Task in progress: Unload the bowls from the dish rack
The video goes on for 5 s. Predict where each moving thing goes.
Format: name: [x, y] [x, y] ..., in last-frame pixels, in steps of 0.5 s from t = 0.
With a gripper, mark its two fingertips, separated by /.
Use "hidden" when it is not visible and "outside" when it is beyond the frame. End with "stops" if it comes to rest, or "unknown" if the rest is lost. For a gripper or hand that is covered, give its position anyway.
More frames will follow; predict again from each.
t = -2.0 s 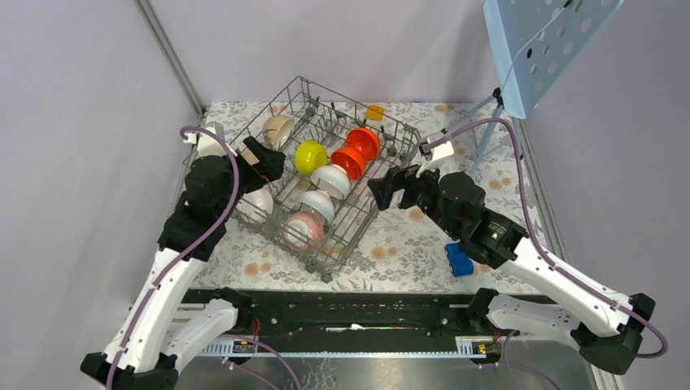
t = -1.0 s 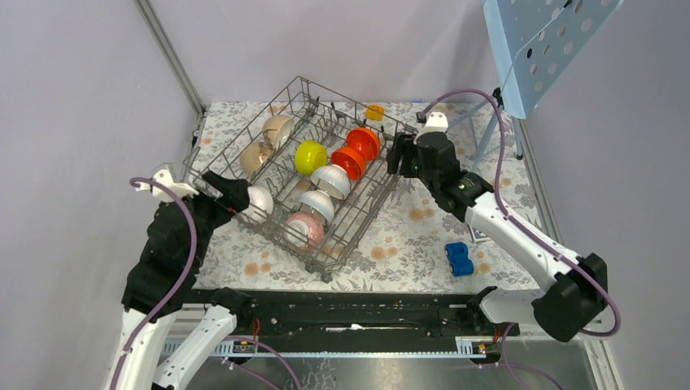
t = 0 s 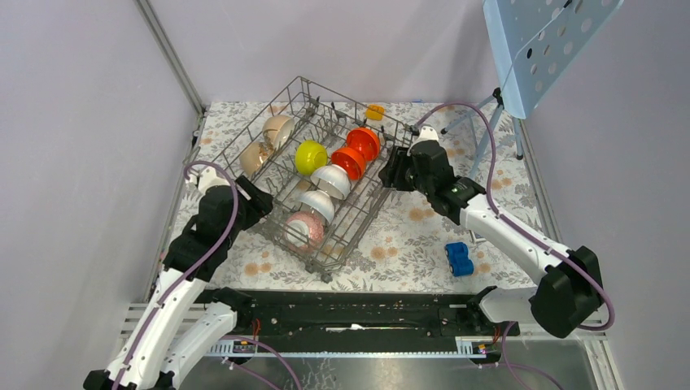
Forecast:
wire dish rack: [309, 177] [308, 176] [307, 173] [307, 172] [307, 172] [307, 172] [310, 175] [315, 178] [324, 177] [324, 173] [318, 175]
orange bowl: [362, 143] [363, 143] [363, 142] [363, 142] [363, 142] [363, 142] [367, 149] [373, 162] [384, 172] [386, 173] [380, 179]
orange bowl: [347, 163] [347, 162] [346, 161] [346, 161] [346, 161] [346, 161] [348, 166] [350, 176] [358, 181] [358, 179] [352, 184]
lime green bowl: [310, 157] [310, 156] [310, 154] [310, 153] [310, 153] [310, 153] [313, 154] [319, 157] [329, 157] stops
bluish white bowl: [316, 207] [315, 205] [312, 202] [312, 201] [312, 201] [311, 201] [307, 204] [301, 207] [300, 203] [298, 197] [291, 200]
pink patterned bowl: [303, 229] [302, 227] [298, 225] [296, 224] [296, 224] [296, 224] [289, 224] [278, 225] [274, 217] [270, 207] [262, 208]
small white bowl: [256, 204] [256, 199] [254, 196] [253, 195] [253, 195] [253, 194] [252, 191] [250, 185] [256, 172] [259, 161] [253, 162]
tan patterned bowl: [256, 158] [256, 156] [256, 151] [256, 150] [256, 150] [256, 150] [261, 147] [270, 142] [285, 133] [293, 125] [289, 128]
cream bowl: [278, 131] [280, 129] [281, 126] [281, 125] [281, 125] [281, 125] [289, 124] [302, 123] [321, 120] [329, 117] [327, 120]
robot's left gripper: [252, 208]/[270, 196] [254, 199]/[262, 193] [248, 194]/[255, 189] [248, 194]/[255, 189] [248, 193]/[255, 188] [246, 193]/[254, 188] [241, 192]/[248, 187] [229, 180]/[229, 180] [231, 163]/[232, 163] [230, 149]/[232, 149] [210, 137]/[240, 122]
robot's right gripper: [380, 174]/[394, 175] [381, 178]/[402, 179] [385, 156]/[411, 156] [392, 121]/[417, 120] [398, 126]/[413, 125] [398, 139]/[418, 140] [405, 152]/[417, 154] [409, 176]/[420, 178] [413, 191]/[426, 195] [406, 193]/[422, 198] [394, 200]/[415, 204]

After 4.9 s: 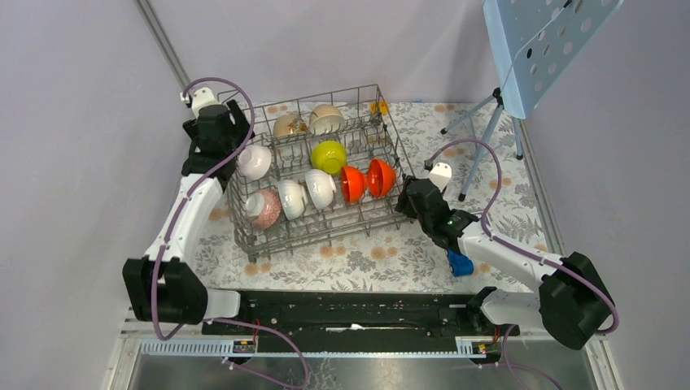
wire dish rack: [318, 175] [315, 177] [312, 179] [312, 180] [307, 179] [299, 174] [299, 173] [299, 173] [297, 165] stops
orange bowl: [381, 178] [378, 184] [376, 190] [375, 192] [371, 192] [362, 186] [361, 185] [361, 185] [361, 178] stops
orange bowl: [353, 183] [350, 188] [348, 194] [347, 195] [342, 194] [333, 189] [333, 189] [333, 189] [333, 180] stops
lime green bowl: [329, 156] [328, 160] [327, 164] [327, 165] [322, 164] [314, 159] [314, 158] [314, 158] [314, 151] stops
large white bowl: [320, 189] [316, 192] [312, 195] [312, 196] [306, 195] [297, 189] [296, 189] [296, 189] [296, 180] stops
bluish white bowl: [291, 199] [287, 201] [283, 203] [282, 204] [276, 202] [268, 196] [267, 196] [267, 196] [268, 187] [268, 181] [266, 181]
pink patterned bowl: [263, 208] [258, 209] [253, 211] [252, 211] [246, 208] [238, 203] [237, 203] [237, 203] [238, 193] [239, 186] [237, 185]
small white bowl: [253, 162] [252, 162] [251, 162] [251, 162] [249, 159] [241, 155] [240, 155] [240, 155] [242, 147] [243, 141] [244, 140]
tan patterned bowl: [289, 128] [290, 130] [291, 131] [291, 131] [288, 130] [280, 125] [279, 125] [279, 125] [281, 118] stops
robot's left gripper: [213, 138]/[241, 124] [205, 154]/[234, 135] [206, 187]/[231, 164] [227, 195]/[249, 175] [238, 192]/[260, 174] [232, 160]/[255, 141] [188, 178]/[216, 154] [190, 184]/[210, 171] [199, 170]/[203, 169] [195, 156]/[208, 149] [180, 157]/[206, 133]
robot's right gripper: [398, 198]/[416, 201] [384, 217]/[411, 217] [398, 189]/[421, 189] [391, 186]/[403, 186] [386, 194]/[393, 196] [374, 186]/[383, 187] [370, 187]/[388, 188] [372, 195]/[389, 196] [372, 193]/[387, 195] [368, 191]/[383, 193] [366, 196]/[391, 197]

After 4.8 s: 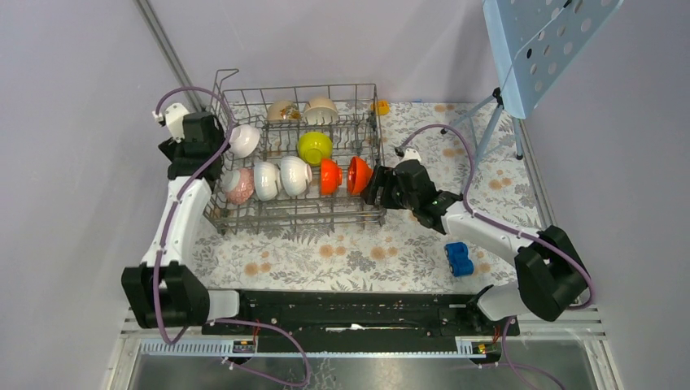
robot's left gripper: [187, 161]/[211, 142] [202, 146]/[231, 126] [289, 147]/[320, 141] [339, 162]/[363, 159] [353, 160]/[370, 156] [353, 165]/[368, 161] [361, 168]/[371, 164] [367, 171]/[368, 171] [365, 170]/[366, 169] [363, 165]/[364, 165] [361, 163]/[362, 162]
robot's right gripper: [362, 194]/[383, 196] [380, 194]/[409, 193] [386, 212]/[412, 209] [390, 212]/[410, 211] [386, 204]/[404, 206] [381, 197]/[399, 200] [382, 196]/[397, 199] [379, 196]/[390, 199] stops

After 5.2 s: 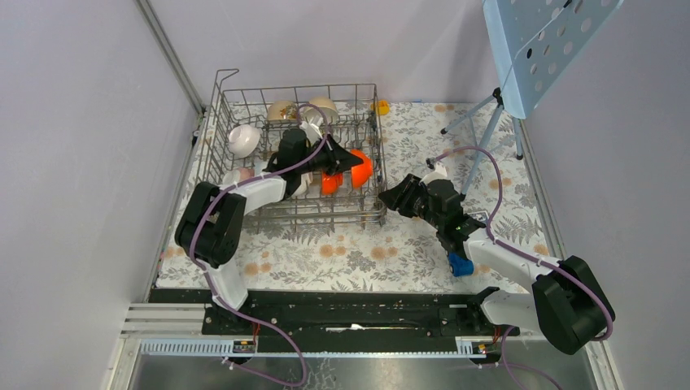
orange bowl: [361, 168] [362, 150] [355, 142] [342, 195] [348, 252] [339, 263] [341, 267] [344, 272] stops
robot's left gripper: [362, 160]/[362, 159] [363, 142]/[364, 141] [362, 132]/[363, 132] [339, 205]/[340, 206] [355, 277]/[355, 278] [342, 287]/[342, 289] [350, 294]/[350, 296] stops
robot's right gripper: [381, 194]/[389, 197] [381, 194]/[393, 198] [392, 189]/[416, 191] [402, 214]/[423, 211] [404, 232]/[428, 228] [393, 237]/[413, 231] [363, 252]/[387, 242] [369, 253]/[389, 245] [362, 270]/[380, 261] [356, 266]/[370, 259] [359, 265]/[368, 260]

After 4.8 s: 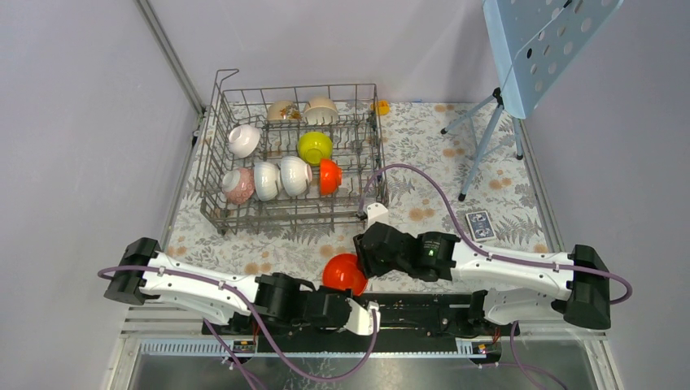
orange bowl: [344, 275] [348, 276] [358, 279] [365, 276] [363, 273] [359, 271] [357, 272] [359, 274] [362, 275] [366, 276] [379, 257]
robot's left gripper: [345, 298]/[345, 299] [349, 298]/[349, 300] [347, 272]/[354, 309] [331, 255]/[357, 280] [326, 271]/[350, 267] [328, 268]/[343, 263] [339, 266]/[342, 266] [341, 270]/[341, 270] [341, 272]/[342, 271] [341, 272]/[345, 272] [328, 269]/[359, 266]
robot's right gripper: [358, 265]/[369, 260] [363, 264]/[364, 263] [371, 267]/[371, 267] [381, 267]/[381, 267] [379, 265]/[379, 265] [373, 263]/[373, 263] [375, 263]/[375, 263] [369, 263]/[382, 259] [377, 265]/[386, 261] [380, 266]/[380, 266] [398, 250]/[398, 250]

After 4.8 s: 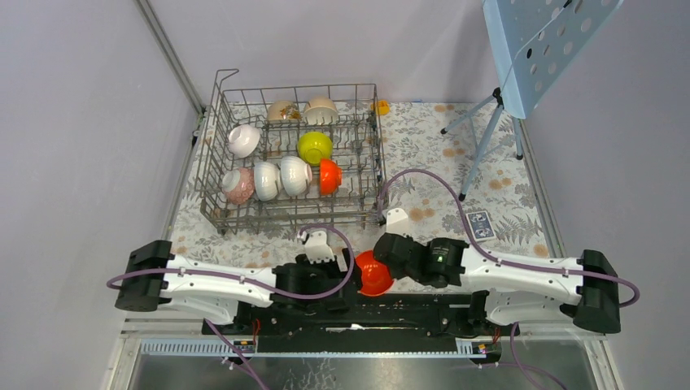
orange bowl: [372, 273] [394, 226] [417, 179] [417, 151] stops
robot's left gripper: [328, 273]/[359, 269] [323, 261]/[353, 259] [314, 264]/[343, 262] [313, 266]/[342, 263] [312, 268]/[341, 265] [312, 269]/[342, 265] [313, 269]/[342, 265] [315, 269]/[344, 266] [312, 247]/[344, 250] [297, 198]/[332, 202] [303, 164]/[334, 162]
robot's right gripper: [390, 262]/[390, 262] [435, 211]/[435, 211] [444, 182]/[444, 182] [432, 161]/[432, 161] [424, 157]/[424, 157] [426, 162]/[426, 162] [421, 157]/[427, 164] [414, 145]/[433, 164] [391, 174]/[414, 183] [390, 216]/[408, 215] [378, 208]/[395, 211]

